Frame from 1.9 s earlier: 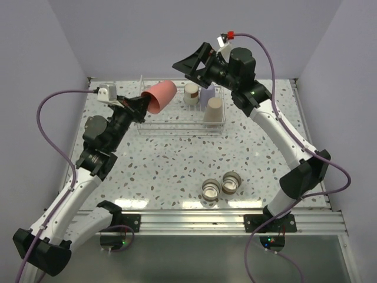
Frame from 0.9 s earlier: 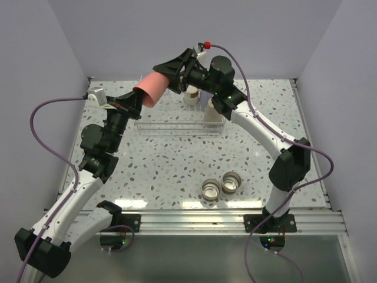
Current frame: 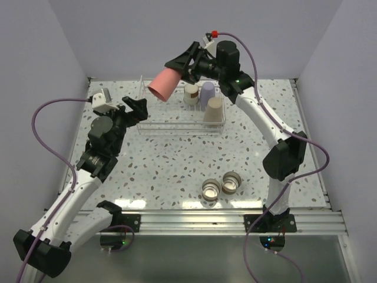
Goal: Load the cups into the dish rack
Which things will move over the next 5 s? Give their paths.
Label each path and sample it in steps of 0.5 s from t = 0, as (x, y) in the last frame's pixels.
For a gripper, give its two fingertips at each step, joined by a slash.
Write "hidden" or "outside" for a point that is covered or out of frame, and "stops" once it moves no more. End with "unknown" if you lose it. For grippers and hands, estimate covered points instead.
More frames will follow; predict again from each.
pink cup: (164, 84) (178, 91) (184, 99) (190, 108) (193, 115) stops
cream cup with brown band: (210, 190) (210, 190) (210, 190) (210, 190) (210, 190) (210, 190) (210, 190) (210, 190) (208, 190) (200, 173) (173, 132)
robot's left gripper: (124, 105)/(144, 99) (121, 114)/(141, 108) (125, 116)/(146, 111) (129, 114)/(151, 110) (130, 113)/(152, 110) (134, 114)/(155, 114) (166, 147)/(182, 155) (195, 167)/(208, 178) (198, 177)/(205, 184) (199, 179)/(200, 180) (165, 128)/(167, 128)
robot's right gripper: (166, 65)/(172, 74) (176, 79)/(187, 81) (181, 85)/(194, 84) (186, 102)/(198, 98) (186, 105)/(199, 102) (183, 104)/(202, 99) (195, 79)/(218, 75) (216, 96)/(238, 96) (218, 102)/(240, 102) (218, 104)/(240, 104) (200, 96)/(216, 100)

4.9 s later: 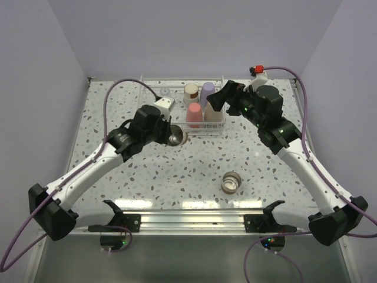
cream cup with brown band: (176, 136) (159, 119) (162, 106) (165, 101) (163, 99) (163, 89) (170, 105) (167, 105) (165, 104) (161, 102) (159, 101)
robot's left gripper: (170, 132)/(171, 133) (150, 116)/(152, 116) (154, 102)/(156, 102) (158, 99)/(160, 99) (147, 102)/(168, 100) (124, 125)/(146, 120) (141, 120)/(163, 119) (139, 112)/(161, 111) (153, 111)/(160, 111) (160, 111)/(160, 111) (158, 108)/(158, 108)
robot's right gripper: (208, 97)/(226, 99) (179, 92)/(188, 102) (165, 87)/(170, 101) (166, 86)/(170, 99) (158, 84)/(162, 95) (158, 77)/(164, 86) (164, 92)/(173, 98) (173, 90)/(174, 91) (173, 92)/(174, 93) (166, 88)/(174, 94) (163, 85)/(174, 93)

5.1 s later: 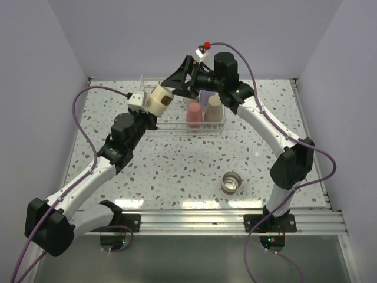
cream cup with brown band: (159, 101) (187, 145) (141, 167) (109, 179) (72, 177) (58, 175) stops
cream cup with brown band: (231, 183) (231, 183) (231, 183) (231, 183) (231, 183) (231, 183) (229, 179) (213, 156) (176, 112) (163, 91) (163, 97)
robot's left gripper: (158, 108)/(158, 108) (159, 107)/(159, 107) (155, 117)/(164, 118) (126, 143)/(147, 139) (120, 147)/(140, 141) (125, 147)/(144, 142) (126, 147)/(145, 143) (136, 140)/(155, 137) (149, 107)/(158, 104) (155, 100)/(157, 99) (159, 95)/(158, 96)
robot's right gripper: (162, 84)/(172, 92) (156, 86)/(164, 93) (160, 103)/(173, 107) (172, 124)/(189, 124) (211, 161)/(233, 157) (213, 179)/(233, 175) (221, 185)/(225, 185) (204, 152)/(205, 152) (173, 103)/(173, 103) (165, 87)/(165, 88) (164, 94)/(164, 95)

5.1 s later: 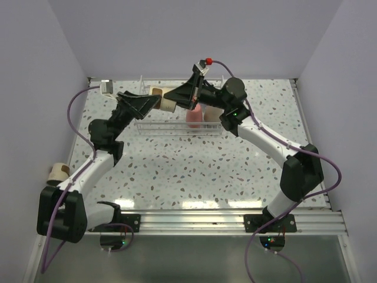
cream cup with brown band: (163, 98) (165, 97) (169, 95) (164, 100) (158, 105) (157, 109) stops
robot's left gripper: (161, 94)/(160, 95) (163, 89)/(164, 90) (164, 87)/(170, 85) (159, 81)/(171, 80) (150, 94)/(164, 95) (151, 103)/(165, 104) (142, 102)/(161, 101) (85, 147)/(102, 132) (66, 176)/(77, 155) (71, 181)/(80, 160) (71, 176)/(82, 157)
robot's right gripper: (164, 96)/(164, 97) (165, 95)/(165, 96) (168, 96)/(173, 106) (182, 113)/(197, 118) (186, 117)/(203, 121) (186, 120)/(203, 125) (186, 121)/(202, 126) (185, 123)/(201, 127) (186, 131)/(203, 135) (173, 150)/(191, 152) (172, 155)/(189, 157)

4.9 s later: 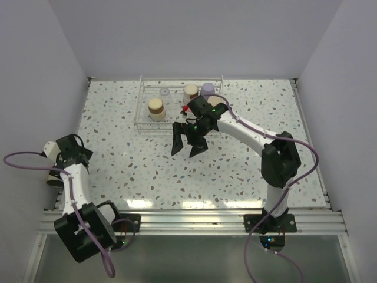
cream cup with brown band: (58, 175) hidden hidden (58, 175) (59, 173) (63, 165) (103, 115) (134, 96) (150, 99) (155, 96) (155, 91)
robot's left gripper: (73, 178)/(83, 158) (63, 179)/(71, 158) (61, 194)/(62, 172) (55, 192)/(56, 170) (59, 178)/(58, 174) (62, 164)/(62, 163) (98, 117)/(98, 116) (130, 96)/(130, 96) (149, 100)/(149, 100) (147, 86)/(147, 86) (149, 92)/(149, 92)
robot's right gripper: (172, 154)/(190, 156) (172, 159)/(191, 159) (180, 162)/(198, 162) (177, 164)/(195, 164) (174, 163)/(192, 163) (170, 160)/(188, 160) (171, 139)/(187, 139) (161, 118)/(176, 119) (151, 107)/(166, 111) (152, 93)/(163, 101) (155, 73)/(162, 86)

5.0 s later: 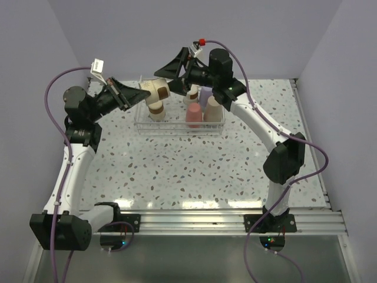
cream cup with brown band: (155, 91) (153, 91) (153, 89) (153, 92) (162, 94) (175, 97) (172, 109) (174, 112) (174, 116) stops
robot's left gripper: (149, 92)/(149, 92) (147, 91)/(147, 91) (147, 90)/(147, 90) (147, 88)/(147, 88) (139, 101)/(147, 93) (130, 112)/(142, 103) (127, 115)/(141, 106) (130, 115)/(144, 107) (131, 116)/(145, 107) (132, 116)/(147, 107) (127, 115)/(143, 106)
robot's right gripper: (155, 74)/(162, 87) (155, 79)/(162, 91) (156, 79)/(163, 91) (156, 81)/(161, 89) (166, 85)/(173, 92) (178, 90)/(190, 93) (167, 106)/(181, 103) (169, 109)/(183, 105) (168, 113)/(182, 108) (164, 114)/(182, 107) (173, 98)/(195, 88)

